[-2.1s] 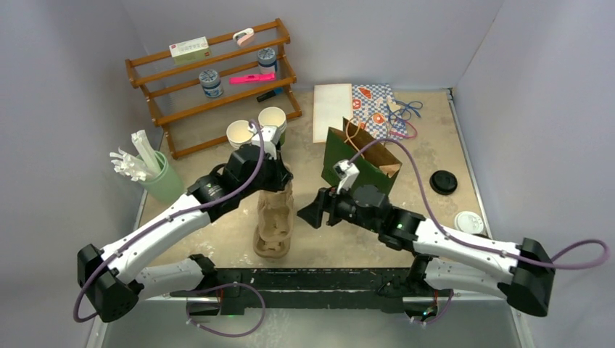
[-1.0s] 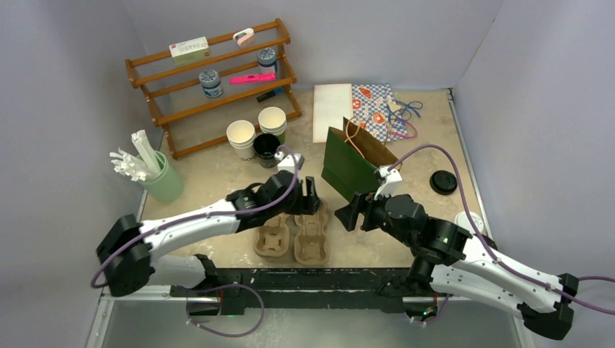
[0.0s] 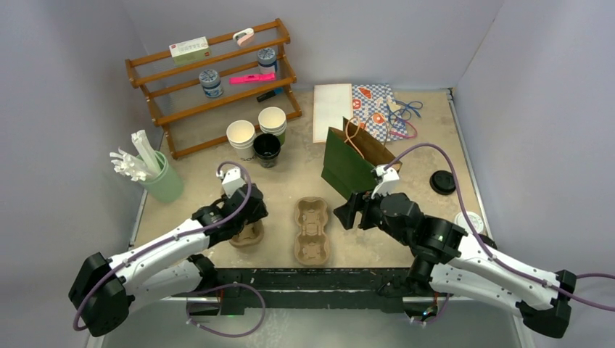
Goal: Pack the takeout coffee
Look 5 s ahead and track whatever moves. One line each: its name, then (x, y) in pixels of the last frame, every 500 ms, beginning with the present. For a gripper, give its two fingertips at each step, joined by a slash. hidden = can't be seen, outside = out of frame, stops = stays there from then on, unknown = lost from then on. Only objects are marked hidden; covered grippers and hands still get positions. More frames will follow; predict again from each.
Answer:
brown pulp cup carrier: (311, 232) (311, 232) (311, 232) (311, 231) (311, 229) (311, 219) (300, 206) (319, 185) (341, 163) (364, 142) (368, 140)
stack of brown pulp cup carriers: (243, 215) (238, 214) (232, 212) stops
robot's left gripper: (249, 209)/(262, 205) (259, 190)/(280, 193) (312, 210)/(321, 233) (318, 217)/(319, 236) (317, 221)/(317, 233) (315, 209)/(317, 221) (299, 189)/(306, 200) (318, 143)/(326, 154) (369, 122)/(374, 133) (360, 127)/(365, 134) (362, 125)/(365, 131)
robot's right gripper: (335, 210)/(356, 205) (339, 205)/(361, 199) (347, 192)/(374, 184) (365, 195)/(392, 187) (364, 194)/(392, 186) (353, 190)/(383, 182) (374, 147)/(387, 146) (373, 148)/(374, 148) (360, 163)/(364, 163) (362, 160)/(366, 160) (372, 155)/(377, 156)

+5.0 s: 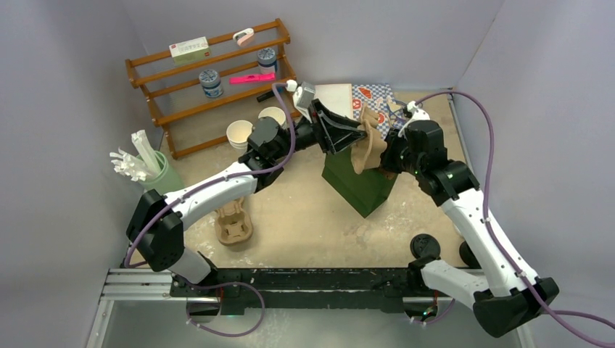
brown pulp cup carrier: (368, 140) (373, 144) (377, 150) (375, 153) (366, 154) (359, 155) (356, 151) (336, 153) (325, 165) (328, 173) (334, 173)
green paper bag: (359, 166) (359, 166) (359, 166) (360, 167) (363, 169) (365, 163) (363, 158) (339, 158) (327, 165) (329, 167) (335, 163)
robot's left gripper: (362, 125)/(365, 131) (376, 135)/(377, 143) (378, 135)/(380, 142) (368, 142)/(371, 147) (355, 142)/(362, 147) (350, 140)/(358, 146) (348, 134)/(356, 140) (331, 133)/(339, 141) (309, 149)/(316, 157) (324, 157)/(329, 166) (334, 156)/(338, 166)
robot's right gripper: (372, 155)/(377, 156) (385, 144)/(393, 145) (388, 138)/(405, 141) (382, 143)/(393, 145) (390, 143)/(390, 143) (388, 148)/(388, 148) (379, 152)/(379, 152) (364, 155)/(364, 155) (354, 163)/(354, 163) (357, 157)/(361, 161) (363, 149)/(364, 150)

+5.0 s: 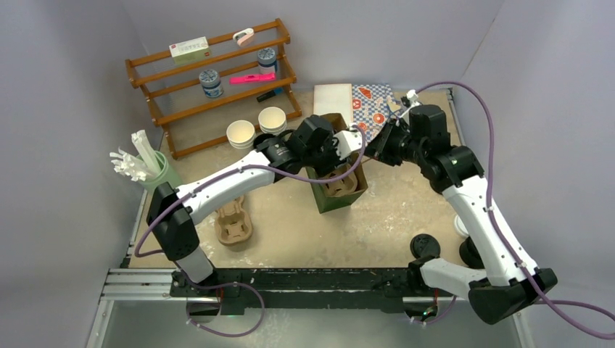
green paper bag: (335, 163) (331, 163) (331, 166) (333, 168) (339, 170) (343, 172) (345, 174) (340, 176) (331, 176) (307, 173) (307, 161)
robot's left gripper: (334, 156)/(338, 166) (332, 161)/(335, 172) (329, 165)/(331, 175) (329, 168)/(331, 178) (336, 175)/(337, 185) (340, 180)/(342, 189) (339, 181)/(341, 191) (338, 174)/(342, 193) (343, 151)/(352, 173) (353, 122)/(368, 139) (384, 115)/(393, 123)
robot's right gripper: (362, 150)/(363, 151) (372, 144)/(372, 144) (380, 145)/(380, 145) (383, 146)/(383, 146) (382, 145)/(382, 145) (385, 147)/(385, 147) (391, 143)/(391, 143) (392, 139)/(392, 139) (395, 142)/(395, 142) (381, 147)/(381, 147) (371, 145)/(371, 145)

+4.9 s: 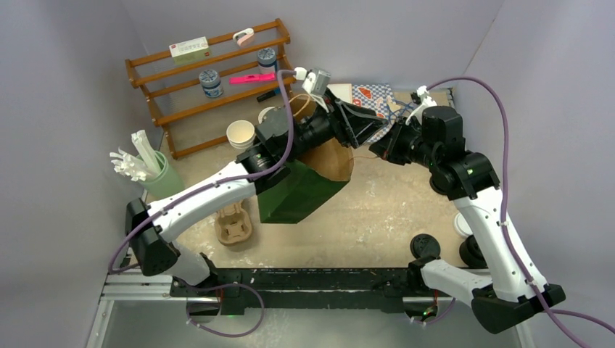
green paper bag: (305, 163) (321, 147) (322, 148) (325, 148) (325, 152) (321, 158) (326, 158) (337, 168) (348, 174) (366, 169) (368, 170)
robot's left gripper: (377, 112)/(387, 120) (406, 121)/(408, 124) (402, 128)/(399, 128) (400, 133)/(396, 134) (402, 136)/(397, 136) (404, 139)/(399, 139) (407, 146)/(402, 146) (415, 159)/(411, 159) (409, 157)/(411, 159) (410, 153)/(410, 154) (362, 129)/(374, 128)
robot's right gripper: (372, 146)/(372, 146) (376, 145)/(376, 145) (368, 161)/(383, 163) (363, 158)/(380, 159) (362, 156)/(381, 156) (360, 157)/(378, 156) (364, 151)/(382, 151) (359, 148)/(372, 147) (382, 158)/(382, 158) (386, 160)/(386, 160) (383, 160)/(390, 161)

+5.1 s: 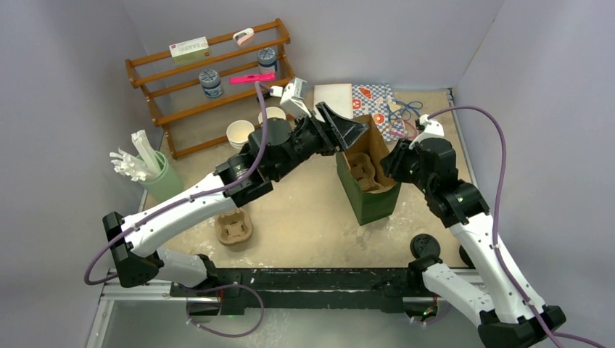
robot's left gripper: (352, 128)/(366, 125) (321, 140)/(346, 131) (327, 152)/(348, 142) (337, 154)/(355, 146) (343, 157)/(365, 151) (352, 148)/(354, 148) (339, 140)/(352, 140) (313, 136)/(339, 158) (276, 142)/(302, 162) (256, 145)/(278, 148) (270, 130)/(287, 134)
robot's right gripper: (382, 160)/(391, 162) (376, 157)/(398, 160) (378, 154)/(401, 158) (378, 154)/(401, 158) (378, 154)/(400, 158) (386, 155)/(393, 157) (376, 156)/(386, 158) (376, 155)/(392, 158) (384, 156)/(405, 158) stops

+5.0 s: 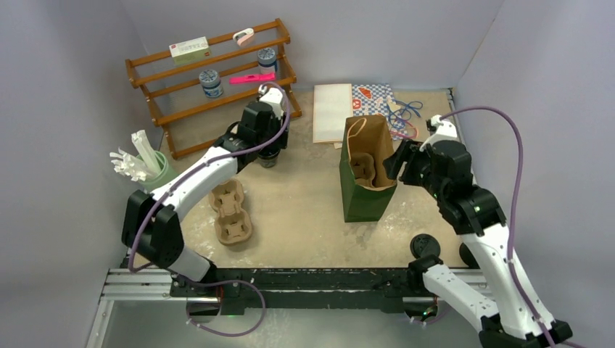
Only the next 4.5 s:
brown pulp cup carrier: (362, 175) (360, 174) (366, 144) (357, 139) (355, 140) stops
green paper bag: (367, 169) (365, 167) (364, 137) (359, 132) stops
stack of green paper cups: hidden (273, 126) (273, 126) (273, 126) (281, 125) (291, 124) (298, 127) (290, 150) (281, 172) (274, 192)
robot's left gripper: (270, 131)/(286, 135) (279, 118)/(290, 125) (282, 117)/(290, 122) (282, 120)/(286, 122) (282, 118)/(284, 119) (289, 119)/(290, 120) (308, 120)/(310, 121) (291, 175)/(292, 175) (283, 185)/(285, 186) (279, 189)/(286, 195)
robot's right gripper: (385, 161)/(405, 163) (387, 146)/(387, 146) (388, 122)/(388, 122) (383, 109)/(383, 109) (377, 110)/(395, 121) (377, 101)/(398, 111) (362, 114)/(383, 117) (318, 186)/(336, 178) (302, 235)/(318, 213) (280, 224)/(296, 200)

